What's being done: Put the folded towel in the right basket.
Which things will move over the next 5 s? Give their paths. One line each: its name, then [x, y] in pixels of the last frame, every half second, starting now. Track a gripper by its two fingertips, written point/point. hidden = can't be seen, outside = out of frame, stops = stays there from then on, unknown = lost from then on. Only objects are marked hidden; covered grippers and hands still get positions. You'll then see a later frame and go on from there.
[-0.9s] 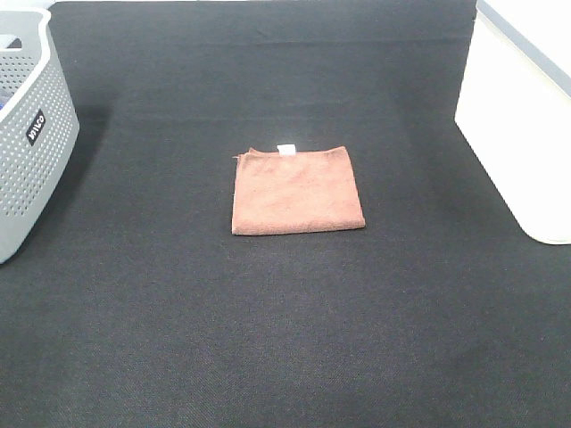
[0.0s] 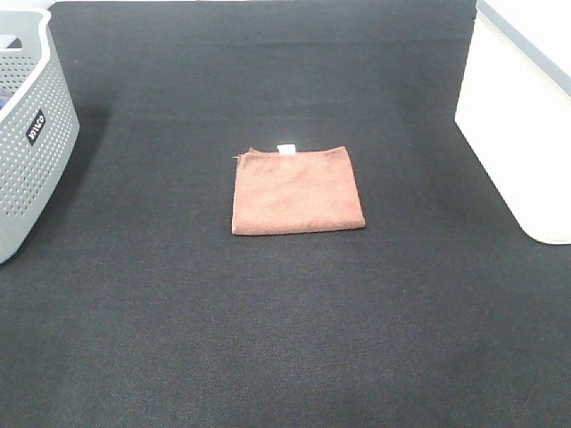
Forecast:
black robot gripper: outside outside outside outside outside outside outside [503, 74]/[562, 86] [436, 103]/[489, 113] [355, 145]/[399, 154] [331, 173]/[368, 182]

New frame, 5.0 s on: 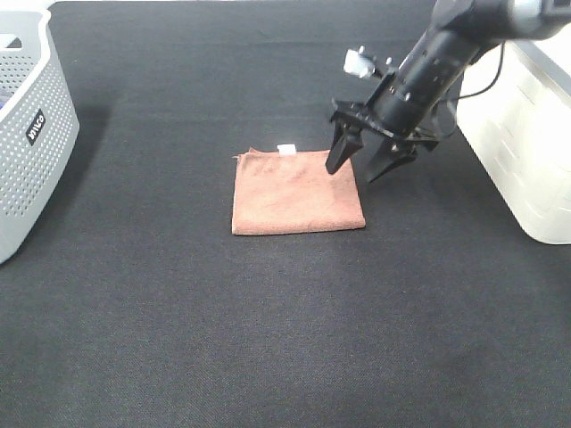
folded orange towel: [297, 192] [297, 192] [297, 192] [295, 191] [318, 157] [388, 49] [512, 13] [551, 30] hidden hidden hidden
black robot gripper: [331, 173]/[368, 182] [328, 180]/[363, 186] [321, 187]/[359, 189] [325, 189]/[334, 187] [335, 127]/[340, 125] outside outside outside outside outside outside

